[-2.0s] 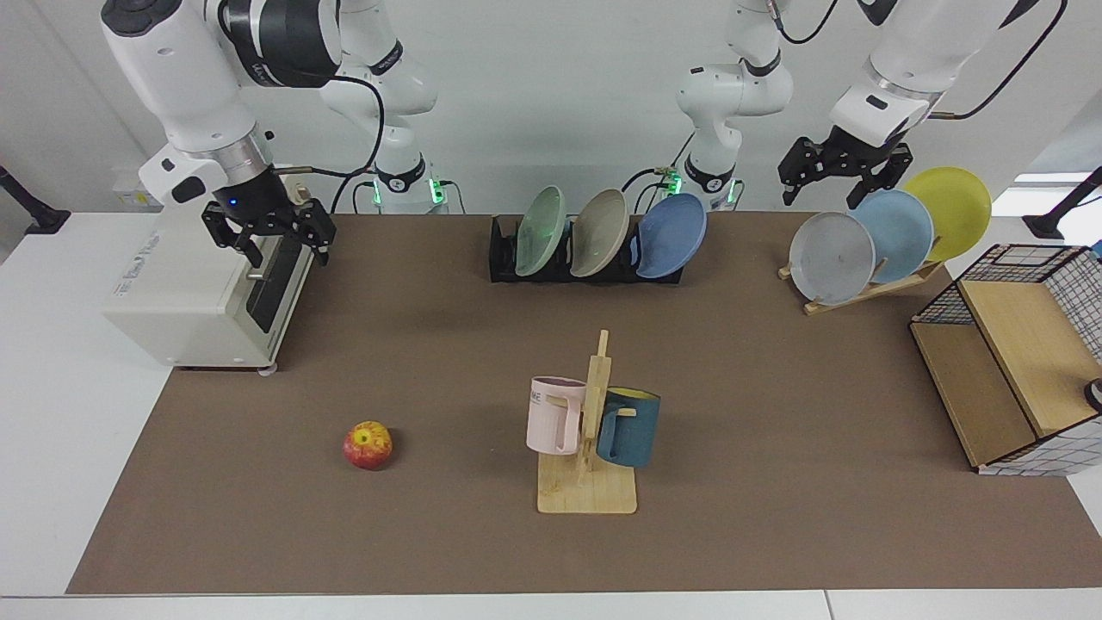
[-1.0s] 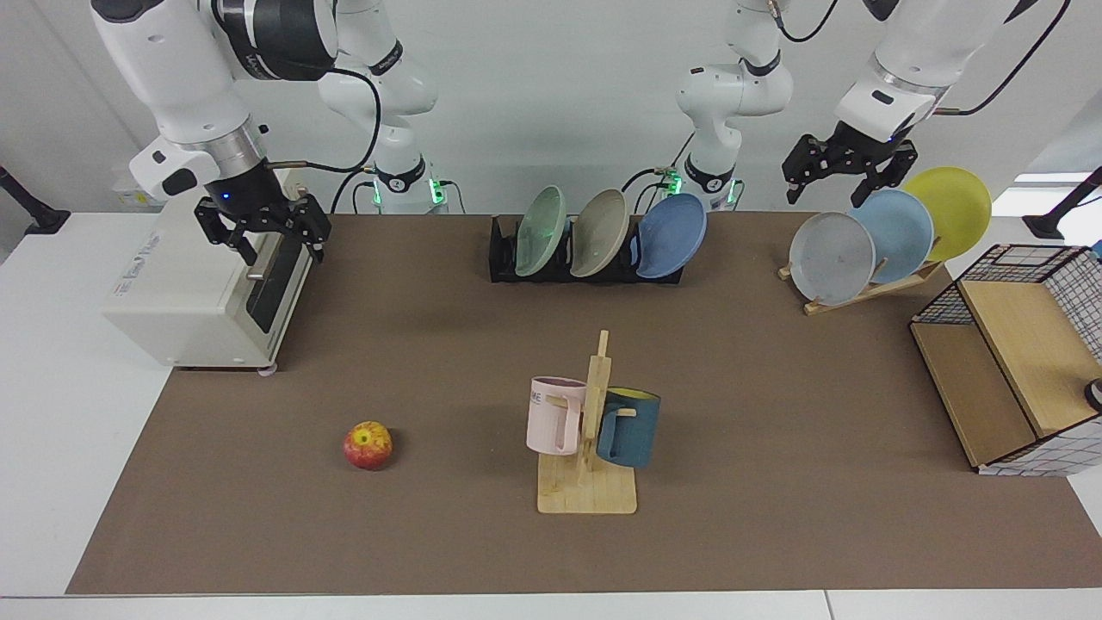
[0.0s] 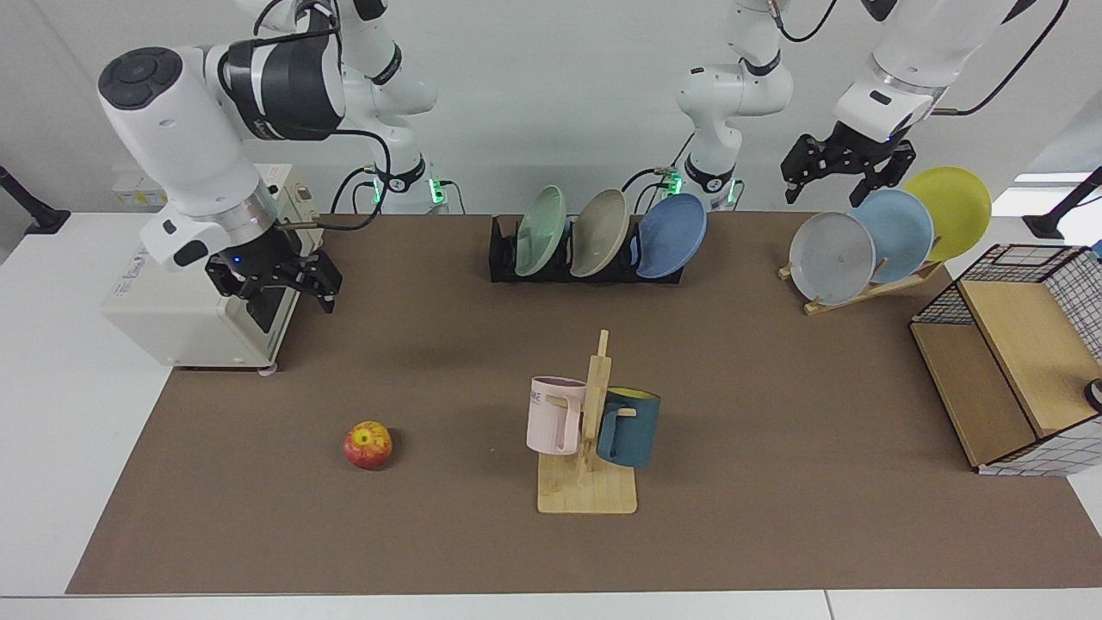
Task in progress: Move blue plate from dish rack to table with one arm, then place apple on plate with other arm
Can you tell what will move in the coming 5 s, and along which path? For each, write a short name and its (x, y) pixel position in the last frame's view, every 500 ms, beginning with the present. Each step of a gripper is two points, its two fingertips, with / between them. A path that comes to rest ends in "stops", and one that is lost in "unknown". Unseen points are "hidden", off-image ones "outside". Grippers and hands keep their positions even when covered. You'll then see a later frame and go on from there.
blue plate: (668, 236) (668, 236) (668, 236) (668, 236) (666, 234) (675, 236) (694, 248) (700, 278) (670, 321) (628, 329) (603, 336)
red apple: (367, 444) (367, 444) (367, 444) (367, 444) (367, 444) (367, 444) (367, 444) (365, 440) (356, 415) (349, 365) (341, 316)
left gripper: (262, 315)/(331, 312) (287, 358)/(356, 356) (309, 409)/(373, 407) (322, 441)/(385, 440) (333, 449)/(392, 447) (339, 452)/(395, 451) (339, 453)/(395, 453) (337, 446)/(391, 446) (328, 420)/(385, 422) (318, 369)/(380, 372) (309, 318)/(374, 325)
right gripper: (790, 201)/(854, 207) (753, 200)/(813, 205) (699, 228)/(749, 235) (673, 222)/(716, 231) (675, 217)/(699, 225) (687, 214)/(701, 221) (708, 218)/(721, 226) (723, 249)/(732, 261) (703, 295)/(704, 309) (660, 305)/(662, 319) (632, 309)/(638, 321)

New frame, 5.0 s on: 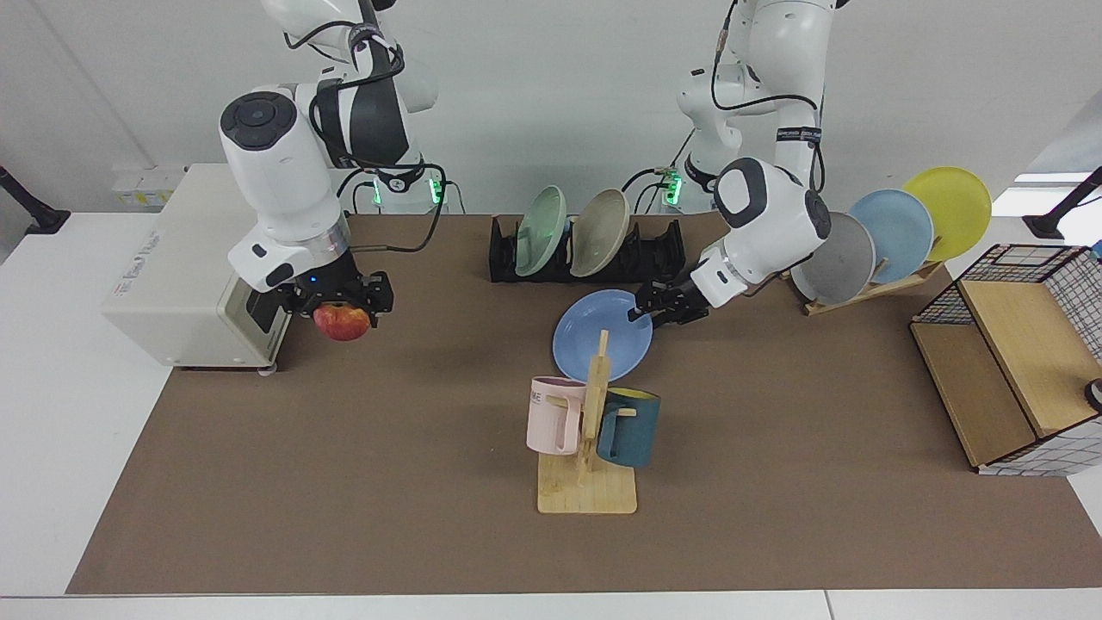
red apple: (341, 317) (369, 294) (425, 292) (503, 299) (567, 308) (596, 314) (601, 322) stops
left gripper: (308, 319)/(374, 325) (340, 294)/(399, 303) (399, 293)/(454, 303) (478, 300)/(529, 311) (546, 309)/(591, 321) (575, 315)/(617, 328) (579, 323)/(619, 336) (577, 323)/(622, 339) (556, 314)/(607, 328) (492, 313)/(548, 324) (388, 308)/(448, 313)
right gripper: (632, 308)/(637, 320) (656, 314)/(696, 324) (703, 287)/(759, 295) (746, 245)/(808, 252) (769, 227)/(835, 233) stops

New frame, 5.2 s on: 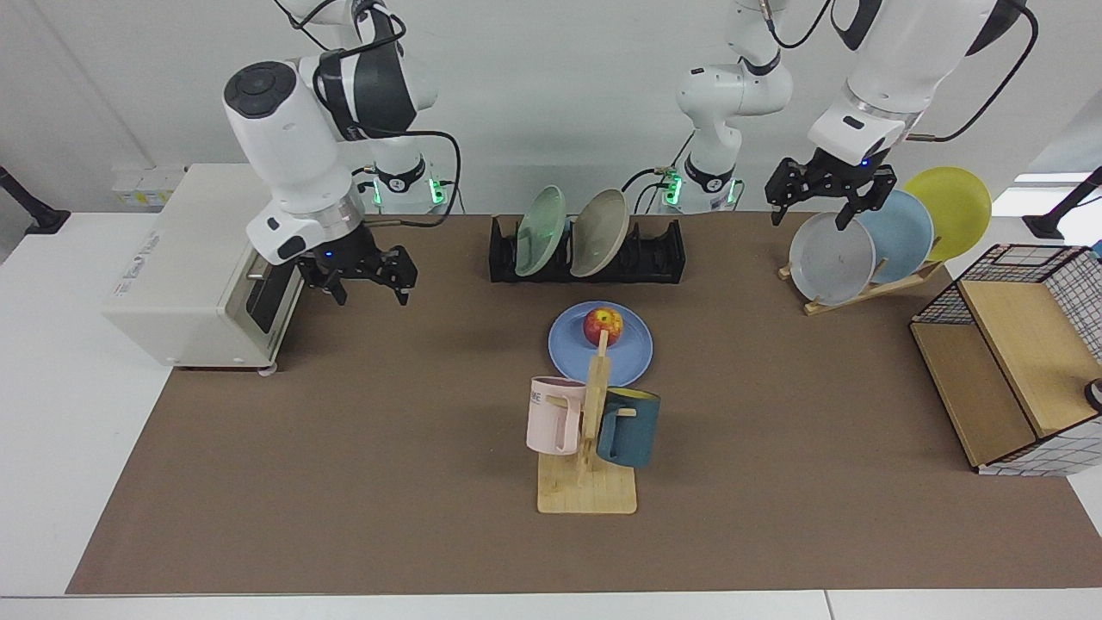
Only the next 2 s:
left gripper: (341, 303)/(403, 305) (296, 280)/(360, 279) (257, 256)/(324, 255) (271, 254)/(336, 252) (279, 270)/(343, 269)

